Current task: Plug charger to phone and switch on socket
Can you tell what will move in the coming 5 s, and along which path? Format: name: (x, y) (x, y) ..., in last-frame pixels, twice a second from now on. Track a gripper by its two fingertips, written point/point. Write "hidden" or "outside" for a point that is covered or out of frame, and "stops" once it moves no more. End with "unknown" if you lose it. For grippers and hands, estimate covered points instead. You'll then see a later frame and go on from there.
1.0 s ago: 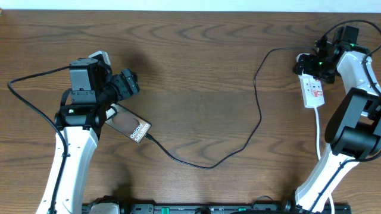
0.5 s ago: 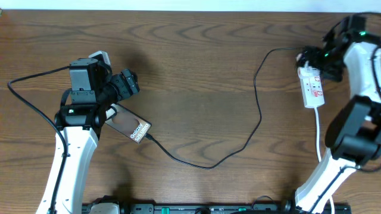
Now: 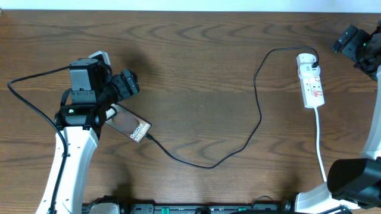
robot's left gripper: (112, 85)/(136, 75) (112, 85)/(136, 75) (110, 89)/(134, 80) (104, 98)/(133, 98) (101, 123)/(128, 122) stops
robot's right gripper: (340, 45)/(370, 66) (341, 46)/(370, 67) (341, 46)/(370, 67) (341, 46)/(370, 67) (341, 46)/(370, 67) (341, 46)/(370, 67) (341, 46)/(370, 67) (343, 42)/(372, 64) (312, 64)/(344, 76) (290, 111)/(318, 118) (287, 119)/(316, 125)

